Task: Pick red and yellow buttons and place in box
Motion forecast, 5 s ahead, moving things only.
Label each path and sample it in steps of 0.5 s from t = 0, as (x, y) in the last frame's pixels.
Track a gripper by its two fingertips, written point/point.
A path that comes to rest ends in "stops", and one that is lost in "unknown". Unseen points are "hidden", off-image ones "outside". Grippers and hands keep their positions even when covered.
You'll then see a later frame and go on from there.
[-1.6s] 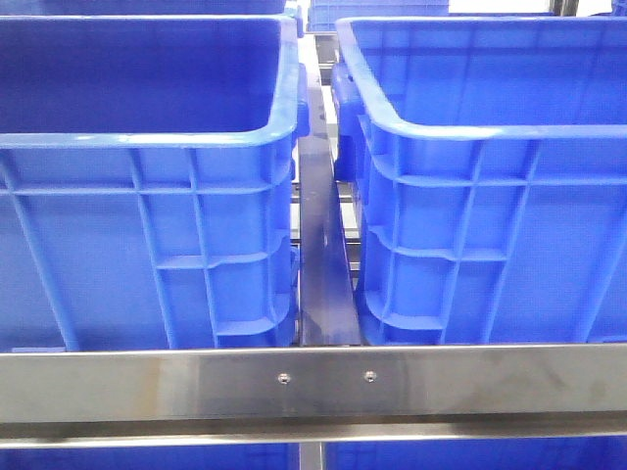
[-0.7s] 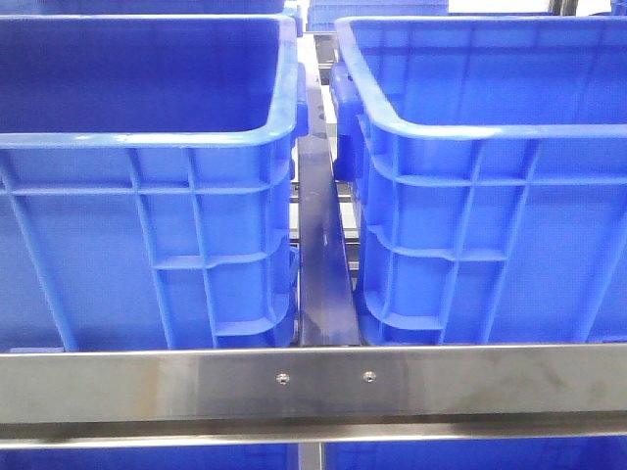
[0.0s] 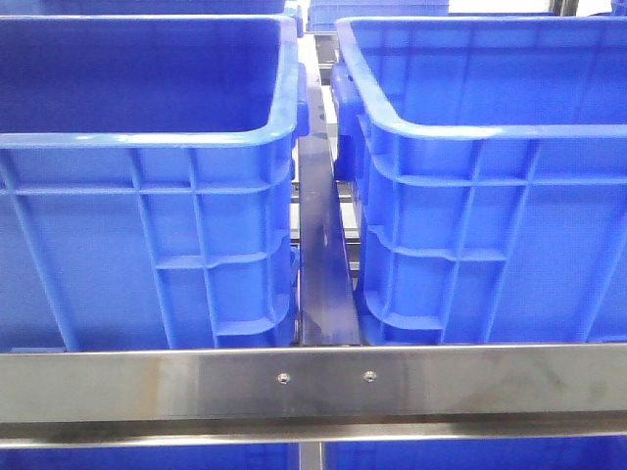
red mushroom push button: hidden hidden hidden hidden hidden hidden (14, 119) (27, 37) (186, 34) (290, 35) (348, 39)
left gripper: outside outside outside outside (0, 170)/(42, 166) (0, 178)/(31, 173) (0, 135)/(29, 129) (10, 56)/(44, 41) (168, 54)/(204, 33) (269, 54)/(309, 29) (323, 56)/(368, 29)

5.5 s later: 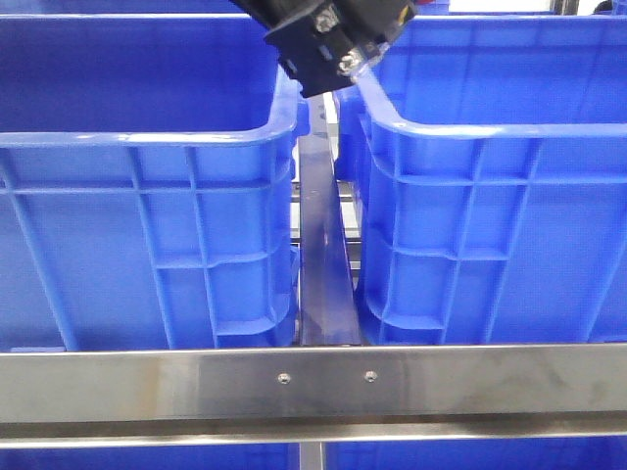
red mushroom push button: (348, 40) (348, 40) (348, 40) (348, 40) (348, 39) (346, 39) hidden (527, 25) (533, 83) (522, 106) (509, 121)
left gripper: (323, 57)/(368, 30) (323, 57)/(368, 30) (323, 57)/(368, 30) (323, 57)/(368, 30) (323, 56)/(369, 29) (305, 64)/(380, 34) (284, 74)/(393, 42) (284, 75)/(392, 43) stops
right gripper: outside outside outside (470, 12)/(459, 2) (403, 18)/(399, 0) (400, 18)/(397, 0) outside outside (515, 70)/(558, 74) (503, 85)/(544, 88) (488, 102)/(527, 104)

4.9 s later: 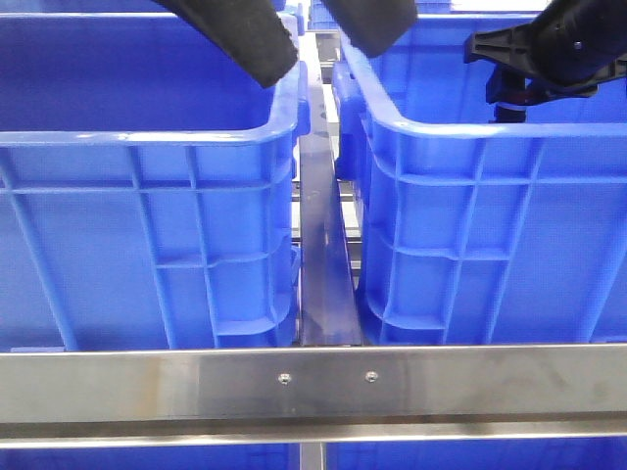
red mushroom push button: (510, 117) (504, 133) stops
left gripper: (282, 76)/(388, 45) (281, 76)/(387, 46) (279, 76)/(384, 48) (267, 78)/(362, 63) (262, 78)/(353, 69) (259, 54)/(353, 44) (98, 27)/(186, 9) (53, 105)/(132, 95) (60, 154)/(132, 149) (74, 182)/(132, 179) (80, 176)/(116, 172)
right gripper: (490, 99)/(529, 101) (481, 113)/(522, 116) (471, 116)/(529, 119) (516, 41)/(543, 34) outside outside outside outside outside outside outside

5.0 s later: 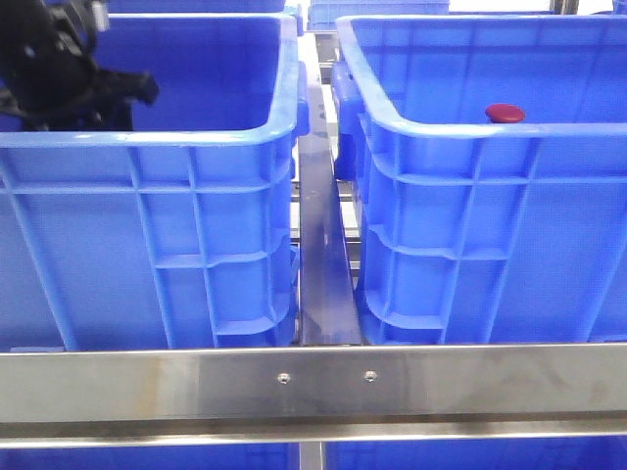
yellow mushroom push button: hidden (103, 83) (236, 14) (328, 27) (328, 27) (329, 27) (331, 22) (333, 16) (355, 4) (500, 1) (621, 46)
left gripper: (80, 176)/(116, 172) (80, 96)/(122, 88) (212, 27)/(247, 6) (299, 47)/(333, 15) (299, 47)/(333, 15) (299, 47)/(333, 15) (297, 52)/(342, 9) (295, 58)/(351, 4) (293, 62)/(358, 0) stops
right gripper: outside outside outside outside outside (403, 35)/(409, 20) (386, 34)/(393, 13) (368, 33)/(377, 7) (374, 23)/(384, 0) outside outside

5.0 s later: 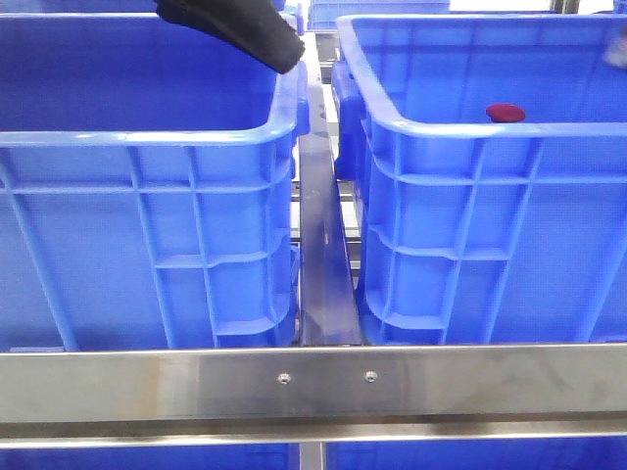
yellow mushroom push button: (621, 46) (618, 103) (613, 115) (608, 128) hidden hidden hidden hidden hidden hidden hidden
right gripper: outside (609, 72)/(625, 80) (594, 86)/(625, 94) (578, 100)/(625, 108) outside outside outside outside outside outside outside

